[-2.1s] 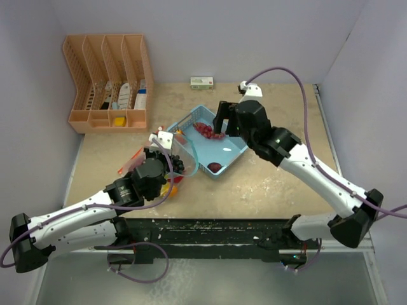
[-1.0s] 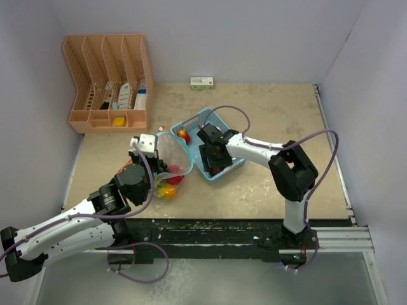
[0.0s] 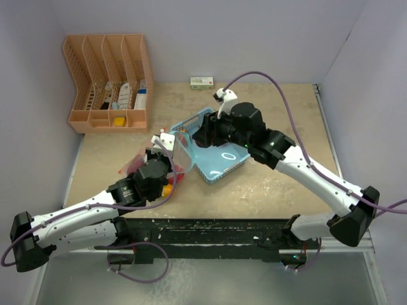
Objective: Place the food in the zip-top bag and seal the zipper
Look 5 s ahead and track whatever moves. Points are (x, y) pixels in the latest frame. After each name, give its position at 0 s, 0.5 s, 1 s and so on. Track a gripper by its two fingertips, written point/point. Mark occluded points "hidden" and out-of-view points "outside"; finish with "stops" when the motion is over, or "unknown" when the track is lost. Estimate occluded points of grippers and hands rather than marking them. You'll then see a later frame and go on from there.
dark purple plum: (202, 141) (182, 157) (171, 164) (168, 166) (167, 168) (166, 168) (166, 168) (166, 168) (167, 168) hidden hidden
bunch of red grapes: hidden hidden hidden (213, 135) (215, 137) (214, 137) (212, 137) (199, 132) (182, 138) (173, 148) (167, 157)
robot's left gripper: (165, 145)/(165, 145) (163, 143)/(163, 143) (162, 144)/(162, 144) (150, 141)/(150, 141) (146, 142)/(146, 142) (146, 142)/(146, 142) (147, 142)/(147, 142) (148, 143)/(148, 143) (150, 143)/(150, 143) stops
robot's right gripper: (194, 136)/(205, 131) (173, 151)/(185, 145) (173, 143)/(189, 135) (200, 132)/(218, 128) (202, 135)/(218, 130) (202, 140)/(217, 133) (211, 136)/(212, 136) (209, 118)/(210, 118) (177, 136)/(177, 136) (170, 145)/(170, 145) (158, 151)/(165, 147)

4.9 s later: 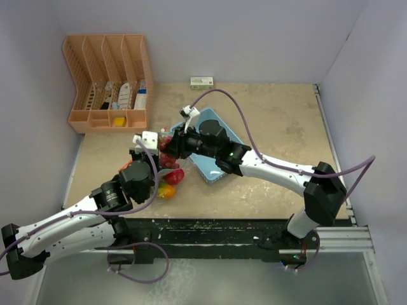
clear zip-top bag with blue zipper: (169, 157) (169, 157) (168, 158) (160, 160) (156, 159) (155, 161) (159, 161) (166, 160) stops
dark purple plum: hidden hidden (166, 167) (163, 169) (155, 170) (155, 172) (160, 171) (165, 169) hidden (164, 168) hidden
bunch of red grapes: (167, 154) (164, 166) (162, 174) (152, 177) (147, 177) (147, 178) (150, 180) (158, 176) stops
red-orange pear-shaped fruit: hidden hidden (183, 136) (183, 137) (184, 137) (184, 137) (194, 128) (186, 142) (175, 158) (174, 165) (175, 164)
bunch of black grapes: hidden hidden (156, 165) (151, 164) (143, 165) (143, 167) (148, 166) hidden hidden (156, 165) (156, 164)
robot's left gripper: (152, 143)/(152, 143) (152, 143)/(152, 143) (149, 141)/(149, 141) (135, 140)/(135, 140) (129, 140)/(129, 140) (128, 141)/(128, 141) (131, 141)/(131, 141) (145, 139)/(145, 139) stops
robot's right gripper: (161, 150)/(164, 148) (161, 155)/(176, 146) (187, 123)/(206, 120) (182, 130)/(200, 128) (180, 137)/(196, 134) (183, 134)/(189, 133) (194, 132)/(200, 130) (191, 131)/(197, 127) (174, 155)/(181, 150) (166, 150)/(184, 138) (171, 153)/(190, 141)

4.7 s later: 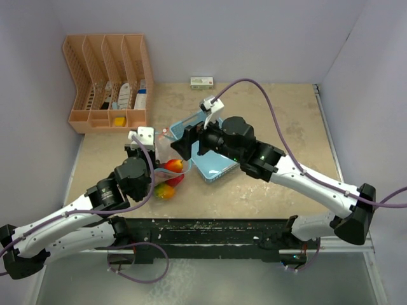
clear zip-top bag with blue zipper: (169, 159) (168, 159) (168, 146) (171, 141) (172, 136) (173, 132) (174, 128) (173, 127) (172, 126) (172, 139) (174, 164)
dark purple plum: (164, 168) hidden hidden hidden hidden hidden hidden hidden (167, 136) (167, 148) (167, 169)
bunch of red grapes: (162, 175) (160, 176) (164, 165) (169, 164) (172, 161) (174, 156) (176, 151) (176, 150) (175, 150) (172, 162) (167, 183)
red-orange pear-shaped fruit: (174, 166) (175, 163) (174, 153) (168, 153) (165, 152) (168, 148) (170, 143) (169, 143) (168, 143) (175, 151) (188, 166)
bunch of black grapes: (156, 165) (156, 164) (171, 146) (174, 144) (174, 141) (175, 134) (176, 127) (175, 128) (175, 129) (177, 146) (181, 176)
robot's left gripper: (147, 138)/(147, 138) (147, 138)/(147, 138) (148, 139)/(148, 139) (153, 136)/(173, 144) (155, 145)/(177, 161) (159, 152)/(180, 166) (163, 153)/(183, 161) (161, 149)/(180, 156) (170, 151)/(171, 151) (152, 142)/(152, 142) (159, 160)/(160, 160)
robot's right gripper: (172, 144)/(191, 131) (174, 152)/(189, 144) (177, 122)/(178, 122) (182, 119)/(182, 119) (179, 105)/(179, 105) (179, 98)/(179, 98) (177, 94)/(178, 94) (177, 94)/(177, 94) (176, 95)/(176, 95) (191, 112)/(194, 111) (207, 123)/(219, 108)

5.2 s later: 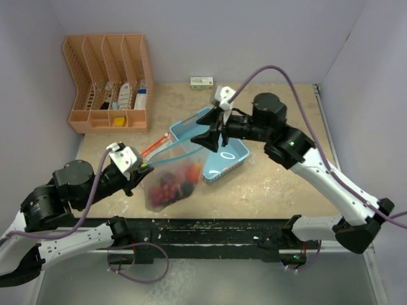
clear zip-top bag with blue zipper: (174, 176) (168, 191) (168, 189) (168, 186) (168, 185) (169, 184) (169, 182) (169, 182) (170, 181) (168, 182) (168, 184)
dark purple plum: (167, 179) (154, 188) (159, 187) (162, 185) (162, 184) (163, 183) (163, 182) (164, 182) (165, 180) (161, 182) (163, 185)
bunch of red grapes: (164, 193) (146, 197) (152, 197) (157, 196) (157, 195) (158, 194) (158, 193) (158, 193) (158, 192) (156, 192) (158, 195)
red-orange pear-shaped fruit: (194, 172) (179, 199) (183, 189) (185, 182) (187, 182) (188, 181) (188, 180) (189, 180) (190, 179) (186, 181) (187, 183)
bunch of black grapes: (183, 191) (162, 206) (168, 201) (173, 198) (174, 197) (175, 196) (176, 195) (176, 195) (177, 194) (173, 195) (175, 198)
robot's left gripper: (154, 166)/(154, 166) (148, 174)/(148, 174) (154, 173)/(154, 174) (153, 174)/(153, 174) (152, 172)/(152, 173) (148, 168)/(153, 174) (152, 168)/(153, 169) (143, 163)/(151, 169) (156, 168)/(156, 168) (153, 169)/(153, 169) (156, 171)/(156, 171)
robot's right gripper: (190, 139)/(195, 122) (168, 163)/(167, 141) (160, 172)/(159, 150) (157, 175)/(156, 162) (155, 169)/(155, 169) (155, 169)/(155, 168) (156, 168)/(156, 167) (156, 167)/(156, 167) (156, 167)/(156, 167) (159, 168)/(158, 157) (153, 170)/(151, 157)

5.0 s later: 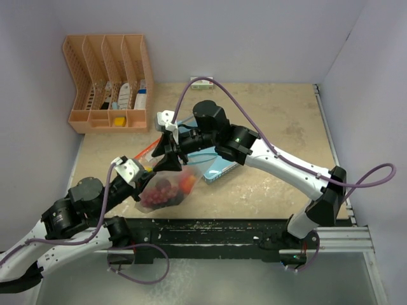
clear zip-top bag with blue zipper: (168, 184) (168, 184) (168, 184) (168, 184) (167, 187) (171, 187) (182, 182) (175, 187) (170, 189) stops
dark purple plum: (163, 185) (163, 185) (163, 185) (163, 185) (162, 187) (165, 188) (173, 182) (167, 188) stops
bunch of red grapes: (158, 196) (158, 196) (158, 196) (158, 196) (157, 199) (160, 199) (169, 190) (162, 199) (160, 201) (158, 203) (162, 202)
red-orange pear-shaped fruit: (187, 184) (187, 184) (187, 184) (187, 184) (185, 183) (187, 184) (197, 182) (189, 190) (185, 188) stops
bunch of black grapes: (175, 198) (175, 198) (175, 198) (175, 198) (173, 200) (174, 201) (180, 198) (174, 204) (171, 206) stops
robot's left gripper: (156, 171)/(156, 171) (156, 171)/(156, 171) (156, 171)/(156, 171) (156, 171)/(156, 171) (156, 171)/(156, 171) (153, 170)/(153, 170) (162, 167)/(169, 177) (167, 172)/(167, 172) (163, 172)/(163, 172) (162, 171)/(162, 171) (169, 175)/(171, 179)
robot's right gripper: (153, 170)/(151, 157) (150, 173)/(148, 162) (148, 173)/(147, 168) (148, 172)/(147, 170) (151, 170)/(151, 170) (160, 165)/(160, 164) (161, 165)/(160, 165) (163, 171)/(163, 171) (161, 171)/(161, 170) (163, 168)/(163, 168) (165, 171)/(165, 170)

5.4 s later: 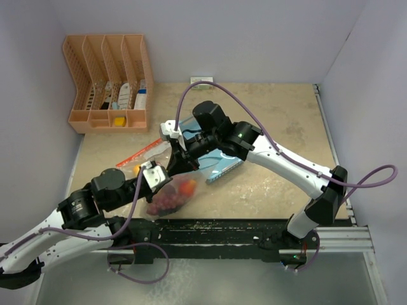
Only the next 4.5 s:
clear zip-top bag with blue zipper: (173, 189) (172, 189) (172, 189) (170, 190) (169, 191) (168, 191) (179, 183) (184, 180) stops
dark purple plum: (169, 190) (168, 190) (167, 189) (166, 190) (165, 190) (163, 192) (173, 185) (179, 182) stops
bunch of red grapes: (165, 202) (164, 201) (163, 201) (162, 202) (161, 203) (158, 203) (169, 196) (174, 193) stops
red-orange pear-shaped fruit: (188, 187) (187, 186) (186, 185) (185, 185) (184, 184) (182, 188) (193, 182) (199, 181) stops
bunch of black grapes: (170, 209) (170, 208) (169, 208) (169, 208) (168, 208) (167, 209) (174, 203) (177, 200) stops
robot's left gripper: (173, 178)/(173, 178) (169, 173)/(169, 173) (169, 173)/(169, 173) (169, 173)/(169, 173) (166, 172)/(166, 172) (162, 172)/(162, 172) (173, 167)/(178, 177) (157, 153)/(170, 170) (162, 157)/(173, 171) (171, 164)/(172, 165)
robot's right gripper: (166, 173)/(166, 172) (166, 174)/(165, 169) (165, 173)/(163, 165) (162, 171)/(161, 168) (162, 170)/(161, 168) (166, 167)/(165, 165) (166, 164)/(165, 163) (168, 168)/(167, 166) stops

